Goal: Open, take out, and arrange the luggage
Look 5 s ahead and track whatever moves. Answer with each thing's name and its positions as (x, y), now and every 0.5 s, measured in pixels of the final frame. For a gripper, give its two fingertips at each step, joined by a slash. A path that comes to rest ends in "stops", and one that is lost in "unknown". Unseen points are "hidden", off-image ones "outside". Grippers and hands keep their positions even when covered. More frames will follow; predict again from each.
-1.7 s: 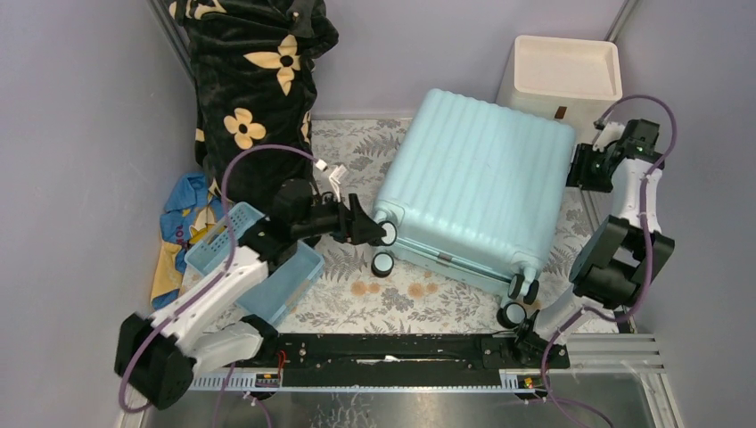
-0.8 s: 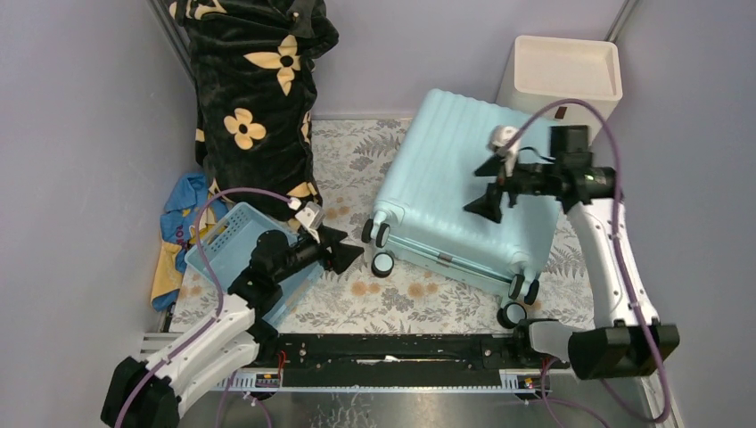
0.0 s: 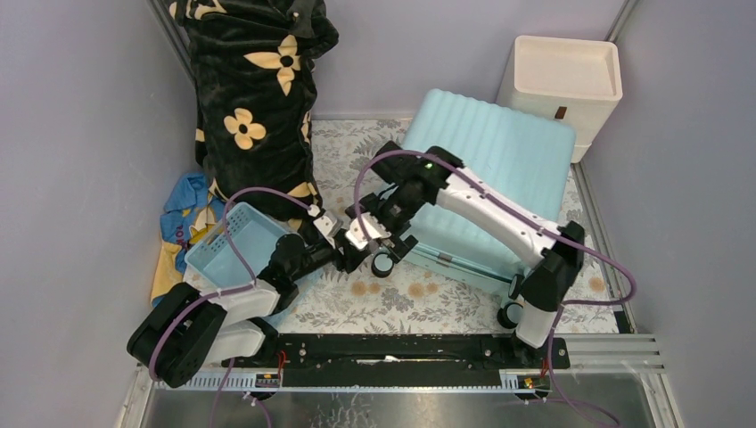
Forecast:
robot's left gripper: (362, 235)/(374, 248) (360, 241)/(371, 254) (371, 235)/(379, 245) (379, 242)/(381, 244) (380, 241)/(382, 244) (375, 233)/(379, 238) (383, 240)/(383, 240) (376, 237)/(376, 237) (366, 225)/(366, 225) (341, 203)/(354, 203) (327, 196)/(346, 196)
robot's right gripper: (387, 255)/(359, 228) (384, 247)/(358, 229) (380, 240)/(363, 230) (380, 240)/(363, 229) (380, 240)/(363, 229) (380, 240)/(363, 229) (380, 240)/(363, 229) (375, 238)/(359, 226) (374, 237)/(358, 225) (372, 239)/(350, 214) (410, 218)/(398, 177)

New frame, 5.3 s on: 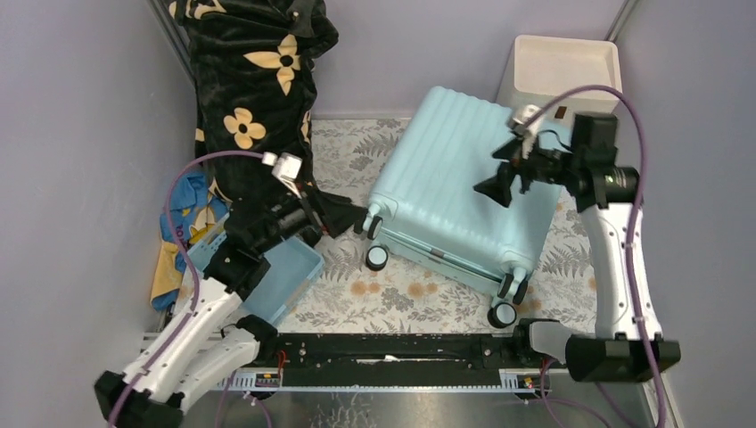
light blue hard-shell suitcase: (470, 194) (470, 194) (470, 194) (470, 194) (470, 194) (461, 190) (447, 167) (435, 156) (419, 145) (411, 143) (401, 141)
robot's left gripper: (355, 202)/(370, 211) (450, 292)/(474, 318) (476, 293)/(507, 315) (497, 286)/(532, 303) (502, 285)/(528, 296) (494, 277)/(512, 284) (450, 201)/(466, 202) (381, 121)/(393, 117) (325, 78)/(334, 69) (292, 69)/(298, 58) (261, 67)/(262, 53)
robot's right gripper: (473, 186)/(490, 155) (552, 172)/(586, 172) (566, 183)/(592, 197) (577, 162)/(603, 173) (581, 157)/(607, 167) (582, 167)/(611, 176) (584, 167)/(614, 174) (535, 184)/(556, 186) (517, 197)/(540, 203) (514, 205)/(532, 211) (523, 206)/(528, 208)

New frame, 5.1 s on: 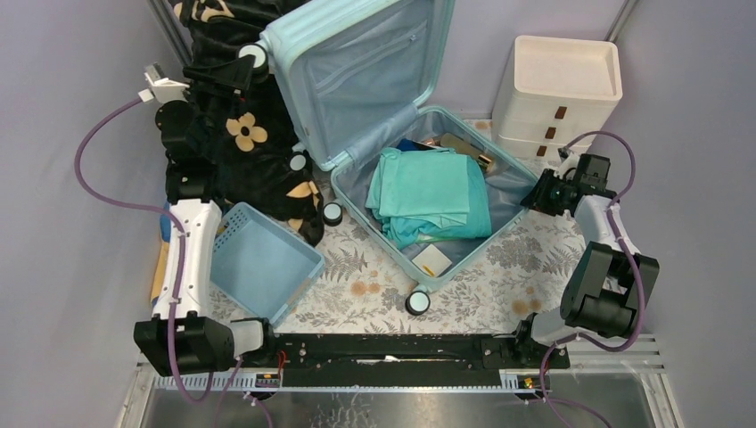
light blue hard-shell suitcase: (398, 141) (386, 140) (371, 142) stops
amber bottle with gold cap: (468, 151) (458, 153) (449, 162) stops
robot's left gripper: (247, 69)/(246, 55) (222, 72)/(220, 57) (204, 67)/(202, 52) (199, 76)/(195, 55) (188, 84)/(186, 57) (237, 93)/(241, 76) (303, 132)/(313, 127) (333, 178)/(350, 184) (331, 193)/(352, 203) (340, 188)/(358, 195) (341, 184)/(359, 190)
robot's right gripper: (522, 203)/(527, 205) (513, 200)/(518, 201) (500, 215)/(506, 216) (484, 214)/(502, 211) (479, 212)/(500, 207) (481, 211)/(502, 203) (486, 191)/(507, 181) (505, 157)/(530, 152) (548, 127)/(569, 128) (552, 119)/(568, 119) (554, 116)/(563, 117)

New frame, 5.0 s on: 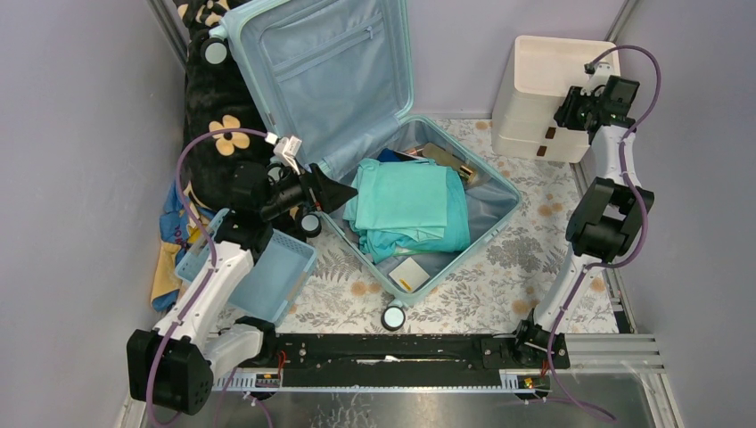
white drawer with brown handle: (562, 92) (562, 92) (562, 98) (561, 112) (559, 125) (558, 132) stops
robot's left gripper: (341, 184)/(359, 190) (342, 182)/(359, 187) (342, 181)/(360, 186) (342, 180)/(359, 187) (345, 182)/(360, 188) (356, 190)/(369, 196) (389, 204)/(407, 213) (402, 213)/(426, 222) (394, 207)/(419, 218) (386, 201)/(412, 214) (379, 201)/(406, 213)
robot's right gripper: (554, 116)/(563, 117) (557, 116)/(561, 116) (557, 121)/(559, 121) (556, 139)/(557, 139) (552, 159)/(553, 159) (543, 172)/(565, 170) (509, 191)/(527, 184) (501, 193)/(515, 185) (509, 183)/(525, 176) (454, 169)/(462, 155) (447, 172)/(452, 164)

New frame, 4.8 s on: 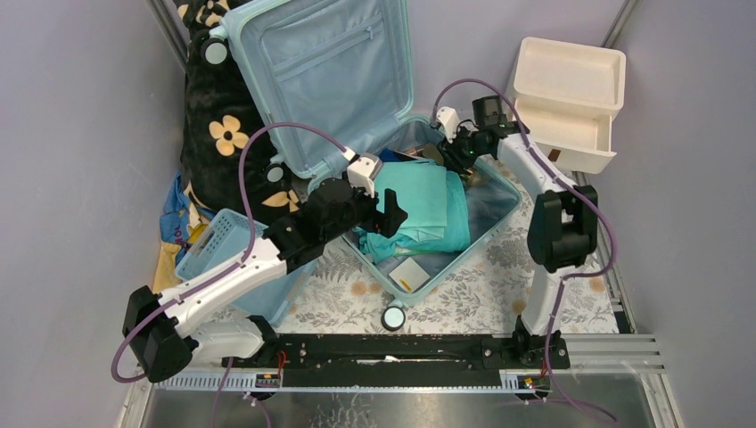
amber bottle with gold cap: (449, 162) (449, 162) (449, 162) (450, 163) (450, 163) (450, 163) (455, 159) (459, 163) (463, 167) (462, 180) (462, 182)
robot's right gripper: (446, 168)/(452, 158) (448, 167)/(453, 160) (451, 163)/(457, 155) (456, 164)/(462, 157) (449, 169)/(457, 159) (451, 173)/(458, 163) (453, 168)/(462, 157) (457, 162)/(466, 151) (462, 164)/(473, 157) (455, 190)/(465, 185) (447, 191)/(458, 186)

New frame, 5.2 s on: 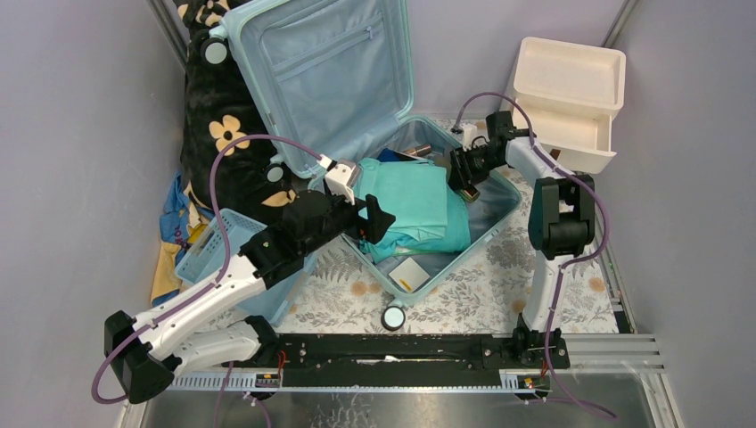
white drawer with brown handle: (558, 132) (558, 132) (558, 132) (558, 132) (558, 132) (558, 132) (558, 132) (558, 132) (560, 126) (562, 121) (563, 117)
amber bottle with gold cap: (462, 181) (468, 167) (506, 145) (542, 128) (549, 124) (551, 123) (552, 123) (552, 122) (554, 117) (556, 112) (558, 109)
robot's right gripper: (448, 190)/(456, 186) (460, 178)/(470, 173) (484, 164)/(495, 157) (543, 142)/(556, 129) (558, 129)/(567, 114) (554, 127)/(568, 105) (548, 121)/(557, 111) (541, 171)/(541, 171) (543, 156)/(543, 156) (541, 150)/(541, 150) (555, 158)/(556, 157)

